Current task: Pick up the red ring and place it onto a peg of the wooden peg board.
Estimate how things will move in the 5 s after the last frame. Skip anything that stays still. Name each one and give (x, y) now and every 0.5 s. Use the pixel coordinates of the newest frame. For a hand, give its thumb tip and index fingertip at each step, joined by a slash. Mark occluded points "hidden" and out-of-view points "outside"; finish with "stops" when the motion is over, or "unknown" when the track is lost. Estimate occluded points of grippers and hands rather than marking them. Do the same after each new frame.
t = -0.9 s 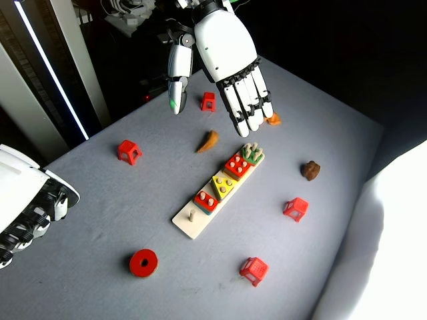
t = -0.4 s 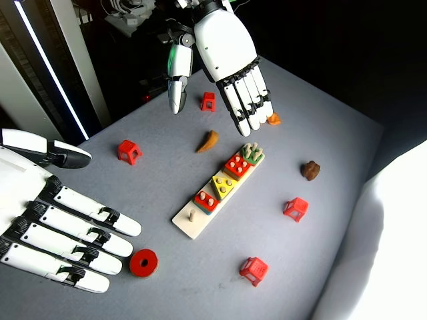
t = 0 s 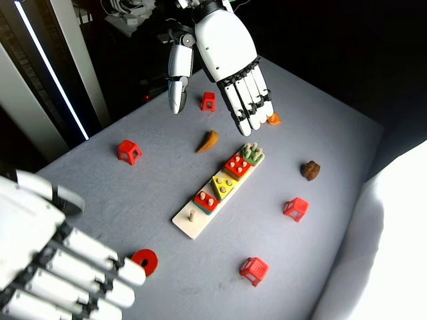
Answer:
left robot hand: (82, 208)/(143, 278) (90, 233)/(171, 277) (115, 240)/(191, 285) (127, 250)/(185, 290) (134, 253)/(179, 279) (136, 253)/(167, 272) (136, 252)/(161, 267) (153, 231)/(178, 245) (177, 206)/(203, 217) (187, 200)/(211, 207) (188, 201)/(212, 208)

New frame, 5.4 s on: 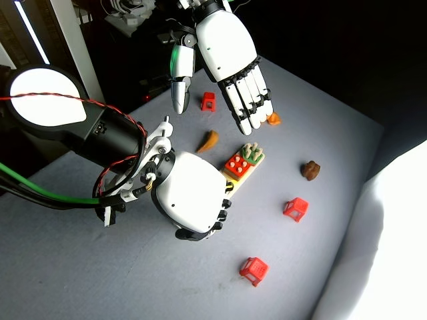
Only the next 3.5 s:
left robot hand: (188, 203)/(212, 209) (187, 204)/(210, 211) (183, 206)/(210, 216) (168, 208)/(206, 231) (142, 194)/(175, 230) (100, 182)/(103, 218) (74, 199)/(61, 221) (74, 197)/(63, 219)

